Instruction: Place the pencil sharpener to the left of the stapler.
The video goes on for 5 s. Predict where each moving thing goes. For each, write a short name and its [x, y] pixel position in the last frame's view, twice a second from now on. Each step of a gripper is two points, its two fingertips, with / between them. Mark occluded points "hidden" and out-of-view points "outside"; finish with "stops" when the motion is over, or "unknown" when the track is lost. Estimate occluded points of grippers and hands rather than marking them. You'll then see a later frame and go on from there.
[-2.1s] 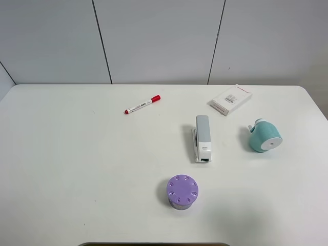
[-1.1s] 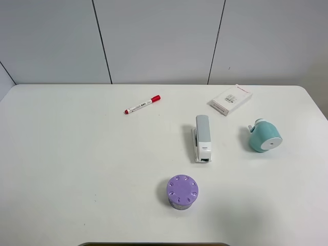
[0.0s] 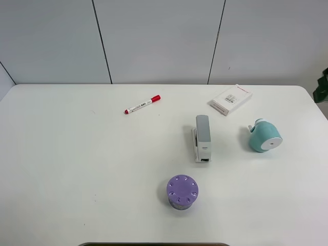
teal pencil sharpener: [265, 136] [265, 136] [265, 136] [265, 136] [265, 136] [265, 136] [265, 136] [265, 136] [266, 136] [266, 127] [264, 99]
black robot gripper: [316, 103]/[327, 97] [285, 104]/[322, 97] [272, 113]/[311, 107] [263, 123]/[299, 120] [255, 134]/[286, 133] [250, 141]/[283, 139] [248, 146]/[283, 141] [250, 147]/[282, 140] [250, 147]/[282, 140] [251, 137]/[283, 132] [247, 108]/[282, 103]

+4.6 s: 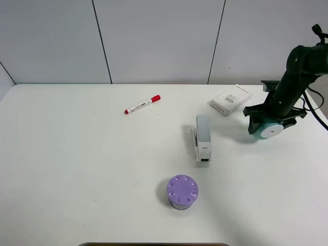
teal pencil sharpener: [266, 124] [261, 91] [210, 94] [161, 97] [160, 119] [163, 131] [168, 136] [166, 136] [165, 139] stops
black robot gripper: [251, 134]/[283, 129] [243, 100]/[280, 95] [194, 107]/[228, 94] [146, 114]/[178, 94] [146, 135]/[175, 115] [151, 146]/[177, 126] [158, 152]/[182, 131] [156, 152]/[181, 131] [155, 154]/[180, 134] [153, 150]/[178, 132] [149, 142]/[175, 127]

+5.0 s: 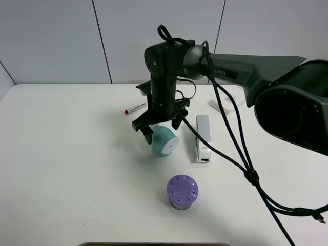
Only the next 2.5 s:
black robot gripper: [150, 144]/[176, 129] [153, 117]/[183, 102] [165, 90]/[201, 74] [231, 115]/[269, 111] outside outside

